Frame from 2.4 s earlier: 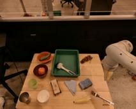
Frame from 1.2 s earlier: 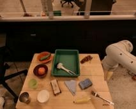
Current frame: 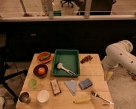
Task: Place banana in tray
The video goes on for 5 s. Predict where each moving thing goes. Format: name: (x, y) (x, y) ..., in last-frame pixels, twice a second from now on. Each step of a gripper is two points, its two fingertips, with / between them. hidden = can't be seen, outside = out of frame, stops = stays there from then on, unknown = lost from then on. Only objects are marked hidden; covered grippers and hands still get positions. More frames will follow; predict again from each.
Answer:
robot's right gripper: (105, 80)/(101, 64) (104, 83)/(100, 67) (101, 90)/(97, 73) (96, 96)/(92, 79) (96, 97)/(92, 79) (95, 100)/(90, 82) (90, 105)/(86, 88) (89, 107)/(84, 90) (89, 108)/(85, 90) (89, 108)/(85, 92) (87, 103)/(86, 97)

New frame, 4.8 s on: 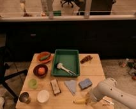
yellow banana: (82, 100) (82, 101) (83, 99) (84, 93) (81, 86) (80, 86) (79, 84) (78, 79) (76, 74) (74, 71) (71, 68)
robot's right gripper: (88, 105)/(85, 95) (87, 100)/(87, 99) (87, 99)/(87, 97) (88, 93)/(88, 92) (86, 86)/(85, 85) (85, 85)/(85, 84) (85, 85)/(84, 84) (82, 78)/(82, 77) (80, 74)/(80, 74) (77, 71)/(77, 70) (75, 68)/(75, 68)

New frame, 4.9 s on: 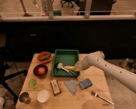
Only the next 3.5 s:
yellow banana: (71, 68) (71, 68) (69, 66) (68, 64) (68, 63) (68, 62) (68, 63) (69, 64)
robot's right gripper: (75, 68)/(75, 68) (75, 68)/(75, 68) (72, 66)/(72, 66) (71, 65)/(71, 65) (71, 64)/(71, 63) (70, 63)/(71, 62) (69, 67)/(72, 58) (69, 68)/(72, 57)

